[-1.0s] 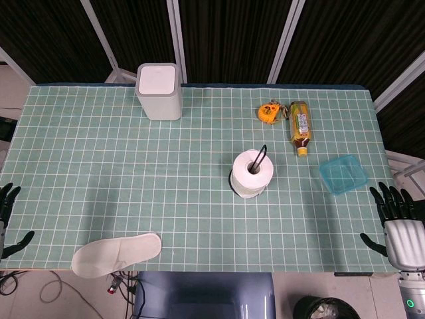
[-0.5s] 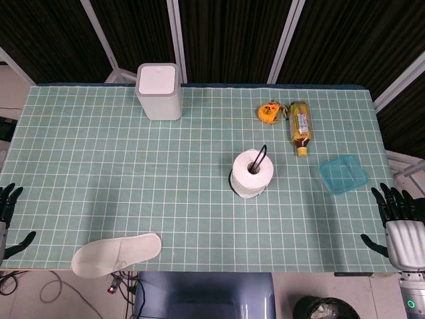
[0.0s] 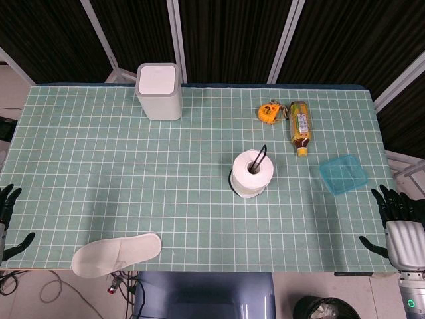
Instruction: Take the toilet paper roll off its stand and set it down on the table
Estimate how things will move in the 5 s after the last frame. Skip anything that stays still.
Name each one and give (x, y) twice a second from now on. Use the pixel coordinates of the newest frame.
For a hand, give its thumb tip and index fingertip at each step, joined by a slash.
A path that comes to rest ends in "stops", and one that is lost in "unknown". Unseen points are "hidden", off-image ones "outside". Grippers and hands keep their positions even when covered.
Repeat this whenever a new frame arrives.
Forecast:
white toilet paper roll: (252, 173) (252, 173) (252, 173) (252, 173) (251, 173) (246, 171) (246, 168) (263, 139) (315, 104) (343, 133) (317, 194)
left robot hand: (34, 234)/(21, 189) (31, 233)/(17, 189) (29, 233)/(14, 188) (28, 233)/(13, 188) (27, 232)/(11, 187) (25, 231)/(9, 187) (25, 232)/(9, 187) (26, 233)/(10, 187) (28, 233)/(12, 188) stops
right robot hand: (361, 237)/(373, 190) (324, 233)/(340, 185) (276, 214)/(289, 171) (259, 201)/(273, 161) (248, 193)/(265, 156) (241, 189)/(260, 154) (242, 183)/(262, 152) (258, 161)/(282, 121) (305, 131)/(344, 88) (333, 157)/(369, 122) (313, 213)/(336, 175)

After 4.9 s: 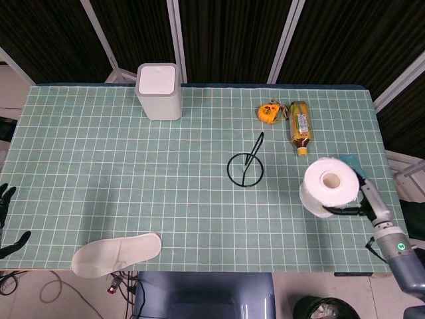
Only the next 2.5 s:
white toilet paper roll: (328, 187) (273, 219) (250, 217) (252, 214) (256, 221) (256, 221)
right robot hand: (323, 207)/(348, 169) (273, 239)/(289, 199) (249, 236)/(259, 191) (255, 230)/(265, 183) (309, 229)/(322, 174) (352, 234)/(359, 187)

